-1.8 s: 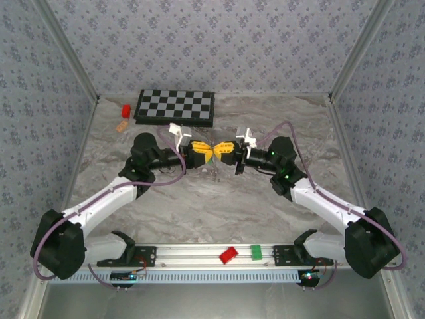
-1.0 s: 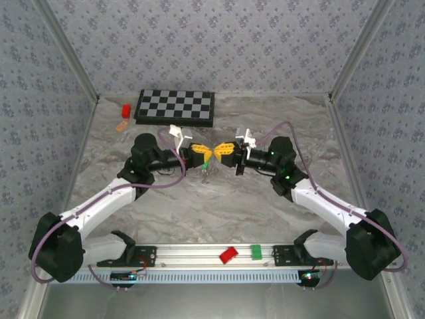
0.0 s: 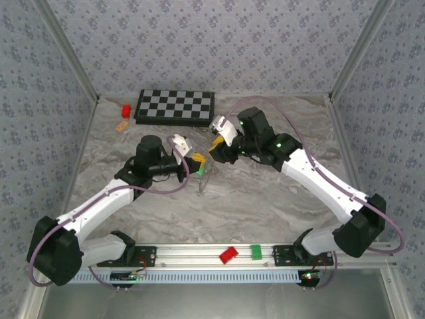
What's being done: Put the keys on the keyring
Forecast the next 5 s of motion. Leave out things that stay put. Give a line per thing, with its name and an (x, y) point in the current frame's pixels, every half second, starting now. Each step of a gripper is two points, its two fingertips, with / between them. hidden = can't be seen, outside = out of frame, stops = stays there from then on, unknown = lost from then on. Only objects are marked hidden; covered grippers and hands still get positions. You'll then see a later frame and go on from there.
large metal keyring disc: (208, 173) (209, 173) (209, 172) (208, 173) (206, 173) (205, 173) (213, 169) (215, 165) (218, 162) (218, 160) (214, 159)
key with green tag: (201, 171) (199, 173) (198, 173) (198, 173) (197, 174) hidden hidden hidden hidden (214, 153) (212, 150)
robot's left gripper: (205, 160)/(205, 160) (205, 160)/(205, 160) (204, 161)/(204, 161) (204, 161)/(204, 161) (204, 161)/(204, 161) (203, 158)/(205, 163) (205, 157)/(208, 162) (210, 162)/(210, 162) (211, 160)/(211, 161) (201, 142)/(204, 147) (210, 138)/(212, 142)
robot's right gripper: (209, 151)/(214, 145) (208, 159)/(211, 154) (207, 161)/(210, 154) (206, 160)/(209, 154) (206, 161)/(208, 158) (208, 160)/(208, 160) (212, 154)/(212, 154) (213, 153)/(213, 153) (215, 150)/(215, 150) (217, 145)/(217, 145) (216, 141)/(216, 141)

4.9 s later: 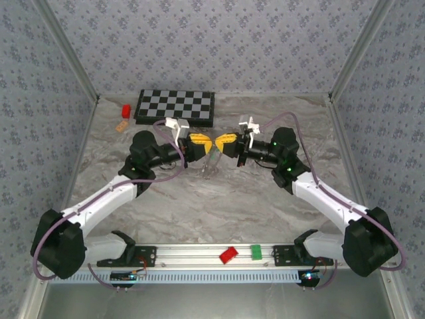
large metal keyring disc: (213, 159) (217, 159) (218, 159) (217, 164) (216, 169) (216, 172) (216, 175) (215, 176) (214, 173) (213, 169) (215, 168)
key with green tag: (212, 150) (212, 151) (212, 151) (211, 157) (210, 162) (209, 166) (209, 169) (209, 169) (212, 164) (214, 158) (215, 156)
robot's left gripper: (209, 139)/(211, 142) (212, 140)/(213, 143) (213, 143)/(213, 143) (211, 151)/(211, 151) (209, 157)/(209, 157) (210, 163)/(210, 163) (210, 163)/(210, 163) (210, 164)/(210, 164) (210, 155)/(212, 159) (211, 153)/(213, 157) (213, 155)/(215, 159)
robot's right gripper: (216, 141)/(216, 141) (216, 141)/(216, 141) (216, 141)/(216, 141) (216, 148)/(219, 144) (216, 156)/(218, 151) (215, 162)/(217, 157) (212, 164)/(213, 161) (212, 165)/(212, 165) (216, 161)/(216, 161) (220, 150)/(220, 150) (219, 149)/(219, 149)

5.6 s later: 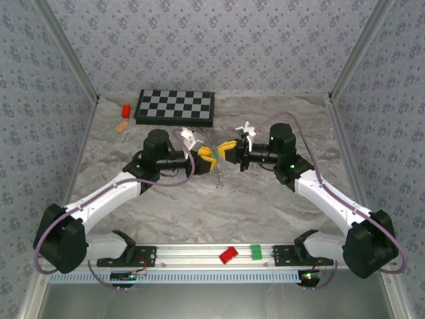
large metal keyring disc: (218, 167) (217, 169) (225, 167) (226, 164) (223, 161) (224, 159) (224, 158) (221, 158) (221, 159) (221, 160) (222, 163)
robot's left gripper: (214, 154)/(217, 161) (215, 155)/(215, 156) (218, 159)/(218, 159) (221, 161)/(221, 161) (217, 156)/(219, 160) (207, 141)/(211, 147) (212, 138)/(215, 142) (216, 137)/(218, 141) (218, 138)/(219, 141) (219, 140)/(219, 140) (218, 148)/(218, 148)
robot's right gripper: (218, 150)/(218, 150) (217, 151)/(217, 151) (220, 149)/(220, 149) (221, 147)/(221, 147) (224, 143)/(224, 143) (228, 142)/(228, 142) (229, 137)/(229, 137) (224, 139)/(224, 139) (221, 141)/(221, 141) (222, 141)/(222, 140) (226, 146)/(228, 141)

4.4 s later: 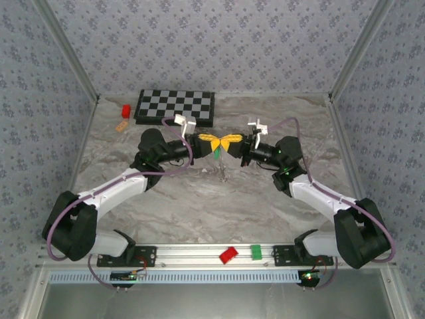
large metal keyring disc: (221, 159) (222, 163) (218, 170) (217, 174) (217, 174) (216, 174) (215, 171) (218, 164) (221, 161) (226, 160) (226, 161)
key with green tag: (216, 152) (217, 158) (213, 167) (212, 171) (212, 170) (212, 169) (213, 164) (216, 153) stops
robot's left gripper: (219, 140)/(219, 140) (219, 147)/(219, 147) (215, 157)/(215, 157) (215, 160)/(215, 160) (215, 160)/(215, 160) (214, 159)/(214, 159) (209, 150)/(211, 155) (212, 148)/(214, 154) (216, 150)/(219, 155) (219, 154)/(219, 154) (221, 157)/(222, 161)
robot's right gripper: (221, 141)/(221, 141) (226, 145)/(228, 141) (223, 153)/(225, 148) (219, 161)/(220, 156) (216, 163)/(217, 159) (215, 162)/(215, 162) (219, 157)/(219, 157) (223, 146)/(223, 146) stops

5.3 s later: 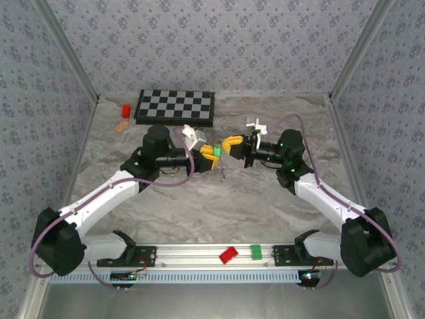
large metal keyring disc: (222, 161) (217, 162) (220, 161) (222, 162) (222, 166) (220, 170) (216, 173) stops
key with green tag: (217, 151) (218, 154) (218, 153) (218, 155) (218, 160) (217, 165) (214, 170) stops
robot's left gripper: (217, 153)/(219, 158) (211, 141)/(214, 147) (218, 138)/(219, 142) (221, 141)/(221, 142) (218, 150)/(218, 150) (216, 156)/(216, 156) (213, 160)/(213, 160) stops
robot's right gripper: (223, 143)/(223, 143) (223, 144)/(223, 144) (223, 144)/(223, 144) (223, 144)/(223, 144) (225, 150)/(227, 146) (222, 153)/(224, 148) (219, 162)/(221, 156) (217, 163)/(218, 159) (217, 162)/(217, 162) stops

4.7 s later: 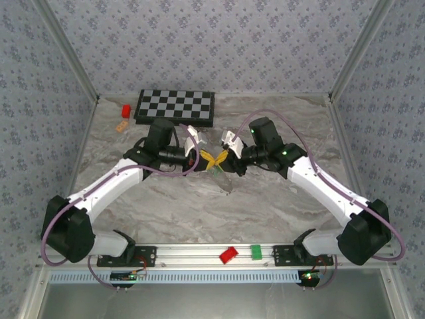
large metal keyring disc: (220, 174) (219, 175) (217, 174) (218, 164) (223, 160) (230, 161) (236, 161) (232, 160) (227, 161) (222, 162) (218, 164)
key with green tag: (214, 170) (214, 171) (214, 168) (216, 156) (218, 152) (220, 153) (221, 154) (222, 154) (215, 150) stops
robot's left gripper: (214, 162)/(214, 162) (214, 163)/(214, 163) (212, 154)/(214, 159) (208, 147)/(211, 153) (217, 151)/(220, 157) (220, 151)/(220, 152) (225, 155)/(225, 155) (224, 158)/(225, 159) (216, 152)/(216, 152) stops
robot's right gripper: (216, 164)/(217, 161) (216, 164)/(216, 164) (217, 162)/(217, 162) (222, 149)/(222, 149) (222, 143)/(222, 143) (222, 144)/(222, 144) (222, 143)/(222, 143) (222, 144)/(222, 144) (223, 143)/(223, 143) (221, 147)/(221, 147) (221, 148)/(221, 148)

